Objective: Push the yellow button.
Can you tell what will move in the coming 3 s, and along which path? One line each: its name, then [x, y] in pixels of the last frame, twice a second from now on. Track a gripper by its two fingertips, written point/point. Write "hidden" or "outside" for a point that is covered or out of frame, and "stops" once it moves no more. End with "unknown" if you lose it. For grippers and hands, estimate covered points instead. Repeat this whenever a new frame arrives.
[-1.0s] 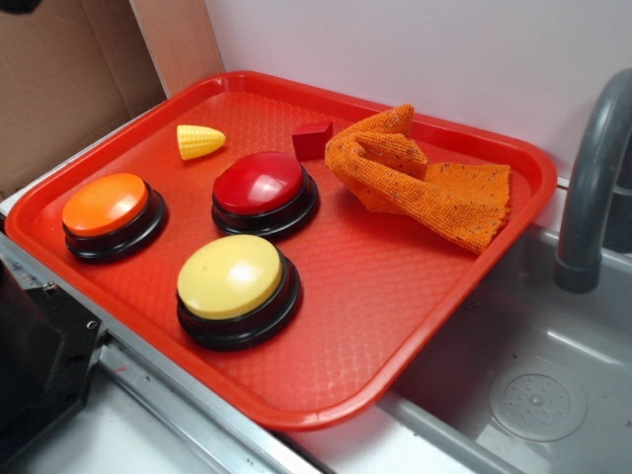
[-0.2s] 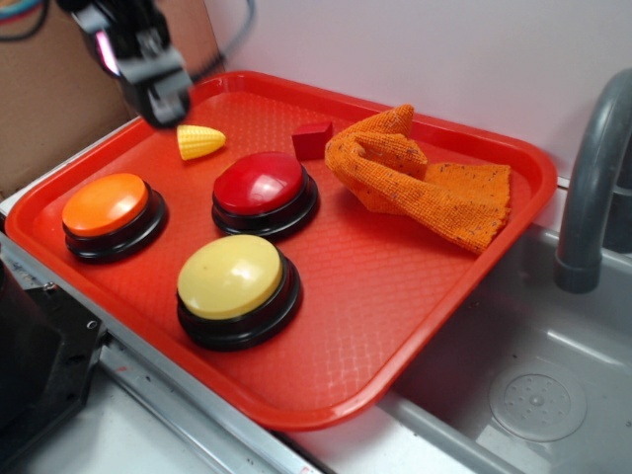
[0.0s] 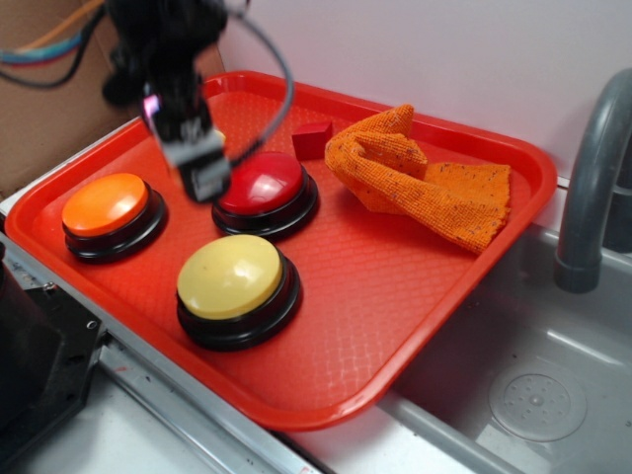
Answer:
robot's right gripper: [177, 138]/[212, 185] [163, 255]/[196, 307] [181, 231]/[217, 274] [205, 220]/[244, 261] [203, 189]/[245, 235] [179, 159]/[224, 201] [164, 143]/[209, 184]

